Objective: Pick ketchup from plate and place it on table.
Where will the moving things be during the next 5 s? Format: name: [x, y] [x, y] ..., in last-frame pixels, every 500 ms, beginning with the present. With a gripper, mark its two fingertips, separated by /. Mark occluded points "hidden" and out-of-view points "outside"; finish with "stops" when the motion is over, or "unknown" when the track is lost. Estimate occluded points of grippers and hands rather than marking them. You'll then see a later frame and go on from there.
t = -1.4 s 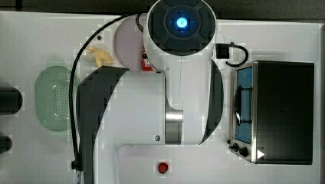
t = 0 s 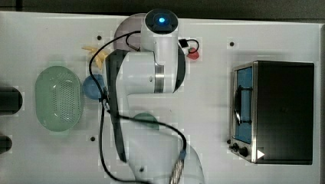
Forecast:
gripper: [165, 79]/[143, 69] [165, 63]/[143, 61] [166, 52]/[145, 50] [161, 53]/[142, 52] [158, 49]/[144, 49] [159, 54]/[145, 54] [168, 42]/[150, 40] [189, 56]/[169, 53] [190, 93]/[174, 90] [183, 108]/[169, 105] [183, 108]/[163, 103]

